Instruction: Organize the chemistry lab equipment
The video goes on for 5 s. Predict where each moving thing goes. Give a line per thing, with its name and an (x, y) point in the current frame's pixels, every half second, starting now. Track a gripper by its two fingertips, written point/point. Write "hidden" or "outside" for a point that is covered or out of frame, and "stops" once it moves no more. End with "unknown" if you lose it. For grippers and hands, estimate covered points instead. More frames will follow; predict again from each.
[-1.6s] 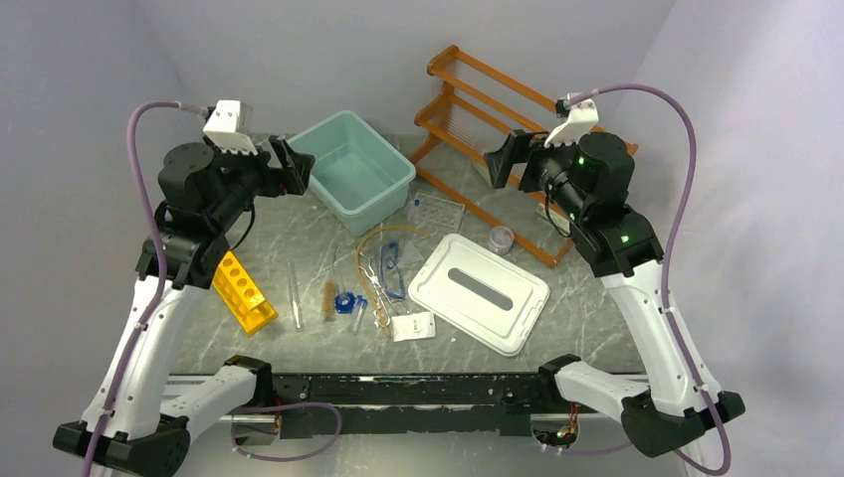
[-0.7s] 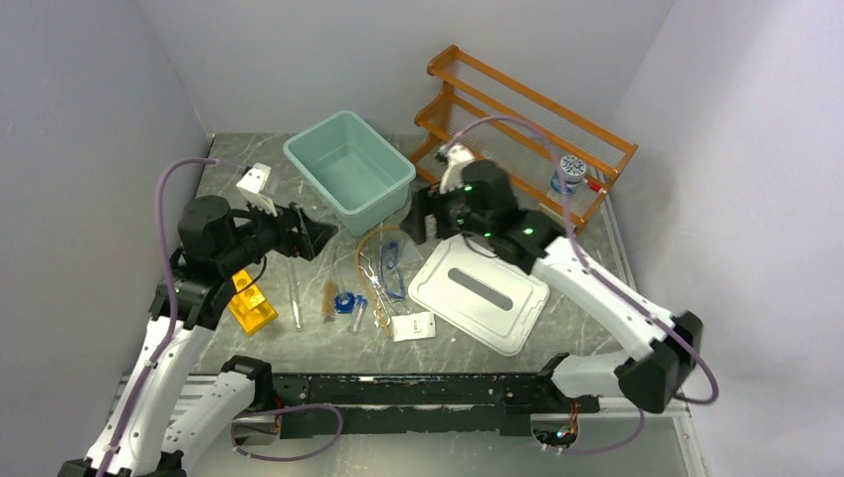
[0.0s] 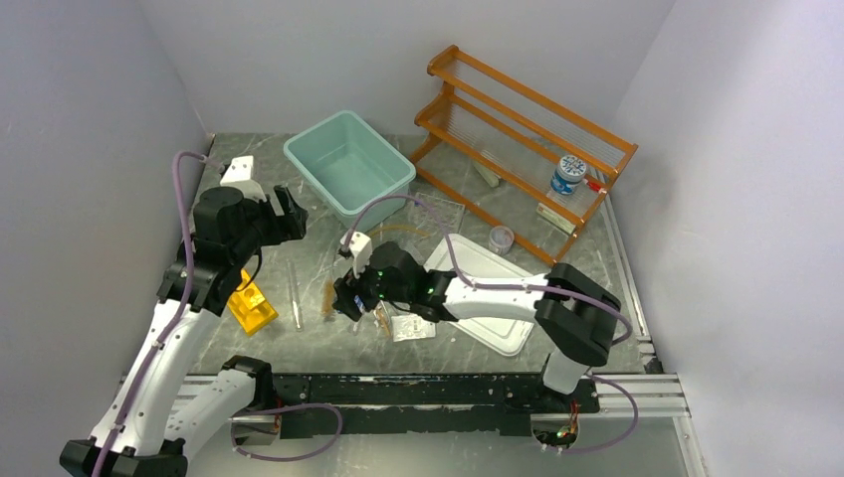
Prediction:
graduated cylinder with blue base: (343, 298) (348, 272) (354, 246) (362, 238) (374, 257) (376, 261) (377, 234) (375, 212) (373, 191) (371, 183) (369, 184)
robot's left gripper: (270, 215)/(305, 211) (271, 214)/(305, 210) (269, 214)/(304, 210) (323, 211)/(348, 225) (373, 245)/(378, 258) (380, 253)/(381, 258) (365, 182)/(370, 182) (361, 166)/(366, 163) (376, 172)/(380, 168) (375, 174)/(383, 167) (362, 136)/(383, 126)
robot's right gripper: (333, 304)/(349, 283) (328, 285)/(335, 278) (325, 266)/(330, 260) (370, 208)/(374, 204) (371, 236)/(372, 231) (369, 240)/(372, 231) (405, 176)/(429, 167) (419, 189)/(444, 183) (430, 184)/(457, 179) (428, 188)/(456, 180) (428, 193)/(457, 187)

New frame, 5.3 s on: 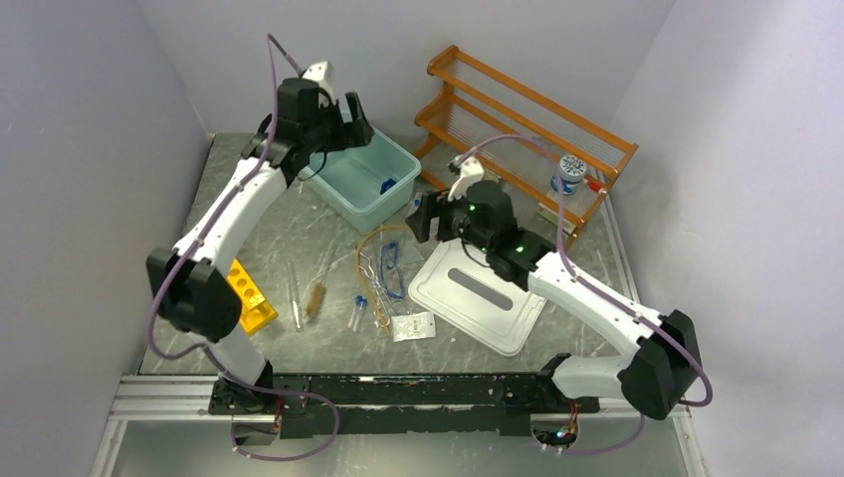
blue-capped test tube: (355, 312) (355, 312) (355, 312) (355, 312) (355, 312) hidden (367, 268) (373, 258) (374, 253) (374, 250) (390, 236)
robot's left gripper: (341, 137)/(375, 133) (331, 239)/(350, 240) (346, 297)/(355, 299) (348, 314)/(356, 316) (349, 315)/(355, 316) (354, 313)/(357, 314) (354, 287)/(358, 288) (373, 263)/(376, 265) (373, 259)/(376, 261) (373, 259)/(376, 261) (364, 253)/(387, 266)
robot's right gripper: (408, 219)/(436, 211) (396, 263)/(410, 259) (397, 265)/(413, 265) (399, 265)/(416, 266) (400, 266)/(418, 268) (404, 260)/(430, 264) (397, 277)/(420, 279) (369, 262)/(385, 261) (378, 246)/(391, 245) (374, 240)/(385, 239) (377, 242)/(381, 242)

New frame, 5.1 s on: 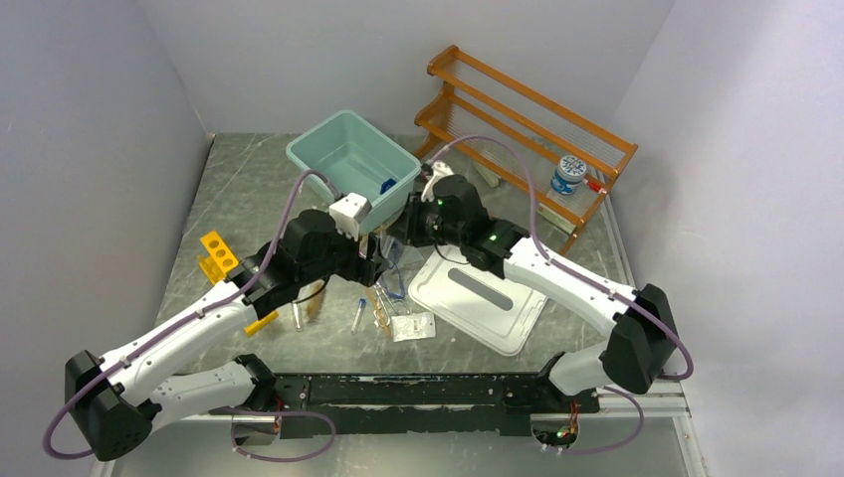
blue-capped test tube: (396, 231) hidden (422, 207) hidden hidden (422, 206) hidden hidden hidden hidden hidden
robot's left gripper: (360, 248)/(387, 262) (341, 221)/(372, 230) (304, 218)/(336, 217) stops
robot's right gripper: (389, 229)/(394, 229) (428, 199)/(433, 198) (421, 204)/(425, 203) (431, 195)/(435, 195) (424, 197)/(428, 196) (420, 202)/(426, 200) (417, 207)/(428, 204) (416, 189)/(429, 186) (415, 189)/(420, 188) (419, 192)/(422, 191) (420, 193)/(423, 193)

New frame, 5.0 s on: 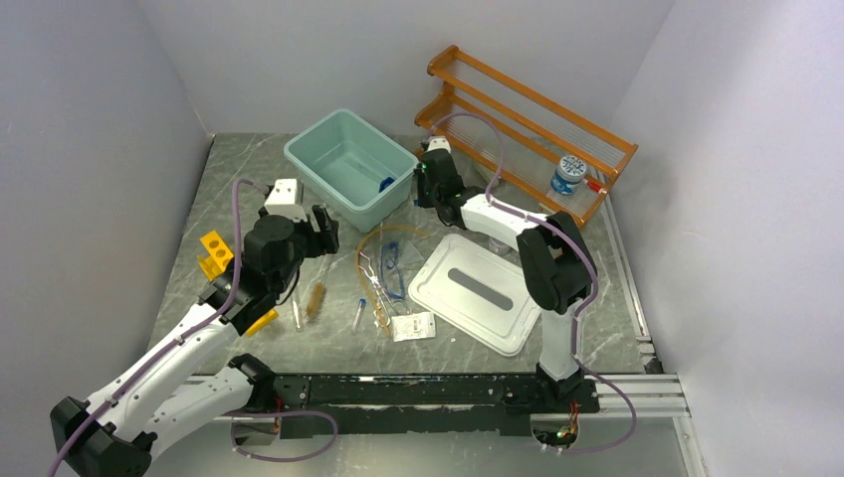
robot's right gripper: (420, 193)/(423, 193) (423, 197)/(426, 197) (424, 203)/(427, 202) (425, 207)/(430, 206) (421, 211)/(425, 210) (426, 214)/(430, 213) (426, 206)/(430, 205) (424, 208)/(429, 207) (428, 205)/(434, 205) (426, 215)/(435, 215) (425, 215)/(429, 215)

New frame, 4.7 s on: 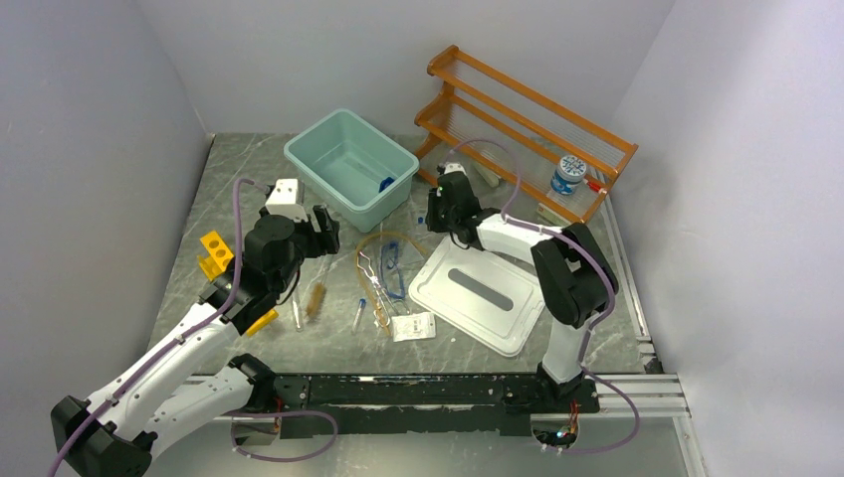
robot's right gripper: (427, 220)/(433, 219) (421, 214)/(425, 213) (418, 218)/(421, 217) (415, 217)/(418, 215) (413, 215)/(416, 213) (412, 219)/(421, 215) (407, 203)/(426, 197) (396, 220)/(420, 209) (406, 217)/(425, 210) (403, 214)/(424, 206) (417, 221)/(427, 218)

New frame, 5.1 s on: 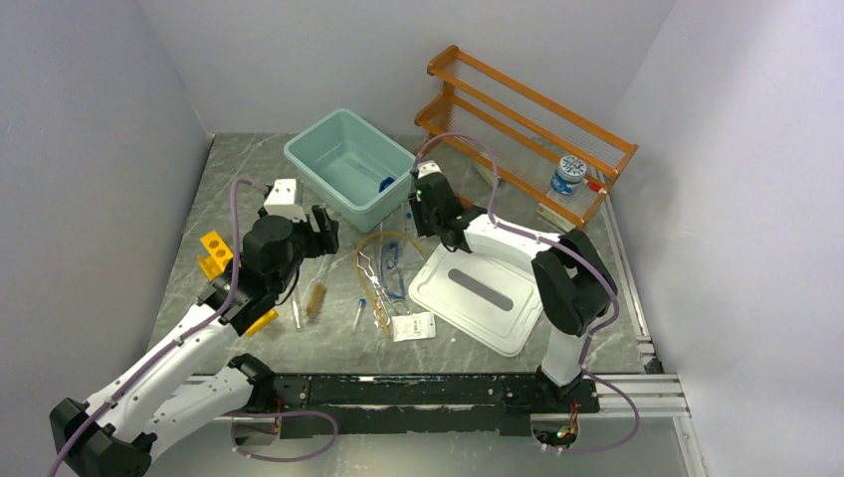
blue-capped test tube: (359, 315) (359, 315) (359, 315) (359, 315) (359, 315) (359, 315) hidden hidden (378, 254) stops
robot's left gripper: (304, 221)/(336, 220) (304, 221)/(335, 220) (304, 221)/(335, 220) (304, 221)/(336, 220) (304, 221)/(336, 221) (318, 235)/(349, 235) (344, 305)/(368, 308) (356, 323)/(364, 325) (370, 292)/(371, 292) (374, 264)/(375, 265) (374, 262)/(375, 262)
robot's right gripper: (419, 222)/(427, 220) (416, 215)/(420, 214) (414, 213)/(418, 212) (414, 210)/(418, 209) (411, 212)/(423, 209) (415, 204)/(434, 201) (404, 258)/(417, 258) (412, 258)/(425, 259) (393, 263)/(413, 262) (389, 236)/(404, 238) (380, 238)/(391, 238)

